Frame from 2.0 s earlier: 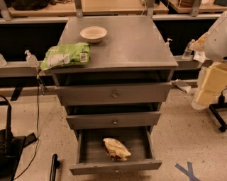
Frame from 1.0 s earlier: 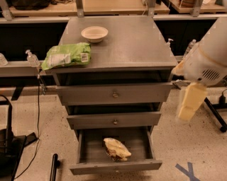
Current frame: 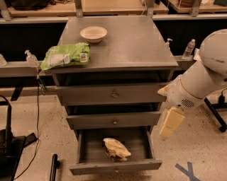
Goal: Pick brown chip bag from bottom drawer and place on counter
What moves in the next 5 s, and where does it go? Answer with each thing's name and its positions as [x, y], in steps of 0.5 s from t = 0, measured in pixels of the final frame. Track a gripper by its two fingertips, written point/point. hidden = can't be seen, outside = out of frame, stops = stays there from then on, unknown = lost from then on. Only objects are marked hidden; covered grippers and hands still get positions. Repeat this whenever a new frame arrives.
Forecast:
robot gripper with yellow fingers: [162, 138]/[158, 92] [143, 137]/[143, 95] [112, 139]/[118, 103] [103, 141]/[114, 108] [103, 139]/[114, 106] [114, 145]/[127, 114] [126, 150]/[140, 122] [120, 152]/[133, 126] [119, 152]/[132, 127] [118, 157]/[129, 132] [116, 161]/[127, 137]

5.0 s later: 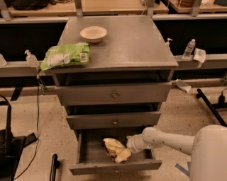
brown chip bag: [116, 150] [116, 150] [116, 150] [114, 144] [114, 137] [117, 128] [124, 116] [126, 100] [128, 93] [131, 83] [135, 69]
robot gripper with yellow fingers: [116, 161]/[127, 137] [118, 157]/[124, 142] [119, 152]/[121, 146] [120, 144]/[121, 139] [121, 137]/[123, 132] [124, 128]/[126, 122] [132, 113]/[133, 108] [134, 97]/[136, 91] [136, 87]/[138, 81] [140, 76]/[143, 70] [146, 60]/[148, 54]

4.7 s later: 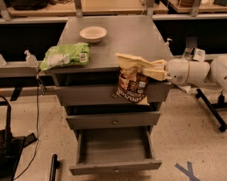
brown chip bag: [133, 78] [136, 65] [132, 55] [137, 37] [143, 18] [140, 23] [137, 24] [136, 23] [132, 29] [128, 37] [127, 39]
robot gripper with yellow fingers: [143, 71]/[145, 65] [147, 55]/[149, 48] [144, 43]/[146, 36] [150, 22]/[152, 18] [156, 1]/[158, 0] [150, 8]/[152, 1] [142, 11]/[143, 5] [141, 15]/[142, 8] [136, 27]/[138, 21] [130, 41]/[132, 35] [128, 49]/[132, 36]

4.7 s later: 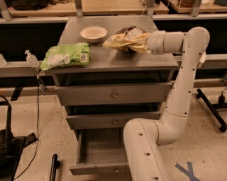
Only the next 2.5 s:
robot gripper with yellow fingers: [128, 46]/[130, 40] [127, 51]/[133, 33] [127, 56]/[136, 27] [129, 58]/[142, 19] [138, 52]/[155, 9] [148, 46]/[168, 2]

